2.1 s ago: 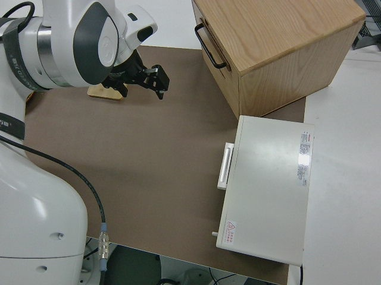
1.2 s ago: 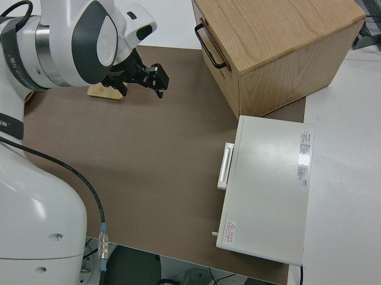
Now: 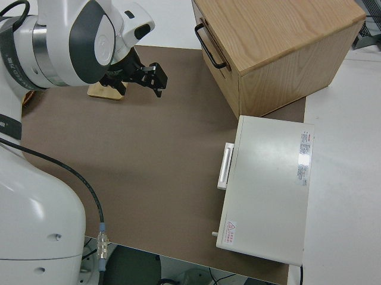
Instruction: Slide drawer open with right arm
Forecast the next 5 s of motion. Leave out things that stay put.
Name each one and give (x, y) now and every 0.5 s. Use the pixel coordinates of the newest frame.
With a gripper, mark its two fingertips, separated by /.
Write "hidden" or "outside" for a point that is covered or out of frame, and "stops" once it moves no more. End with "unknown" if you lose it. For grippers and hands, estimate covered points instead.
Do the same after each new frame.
robot's right gripper: (159, 95)/(126, 93) (158, 95)/(125, 94) (158, 95)/(125, 94) (161, 95)/(128, 94) (161, 90)/(132, 96) (162, 80)/(142, 94) (171, 67)/(156, 84) (168, 64)/(158, 82) (161, 62)/(156, 81) (162, 57)/(160, 77) (169, 52)/(169, 73)

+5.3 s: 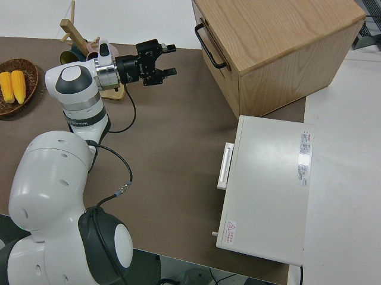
wooden drawer with black handle: (256, 37) (256, 37) (256, 37) (256, 37) (256, 37) (255, 38) (244, 43) (232, 48) (218, 54) (203, 60) (188, 67)
small green carton: hidden hidden hidden hidden hidden hidden hidden (220, 61) (205, 67) (190, 74) (175, 81)
robot's right gripper: (176, 48)/(176, 70) (186, 41)/(186, 63) (197, 35)/(198, 58) (207, 33)/(208, 51) (210, 41)/(210, 45) (210, 41)/(210, 45) (198, 46)/(198, 51) (183, 53)/(183, 57) (168, 60)/(168, 64) (153, 67)/(154, 71) (137, 74)/(138, 78)

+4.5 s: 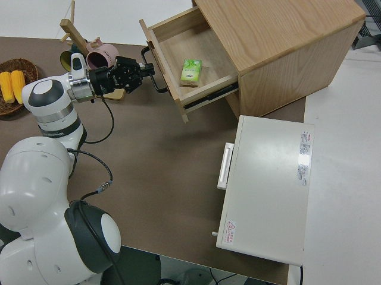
wooden drawer with black handle: (204, 60) (189, 67) (183, 70) (179, 72) stops
small green carton: (191, 73) (176, 80) (169, 84) (165, 87) stops
robot's right gripper: (154, 66)/(155, 70) (139, 74)/(140, 78) (125, 81)/(126, 85) (120, 81)/(122, 89) (108, 72)/(114, 93) (97, 75)/(105, 96) (93, 86)/(94, 106) (95, 92)/(84, 109) (112, 98)/(88, 108) (133, 99)/(103, 102) (160, 98)/(128, 95)

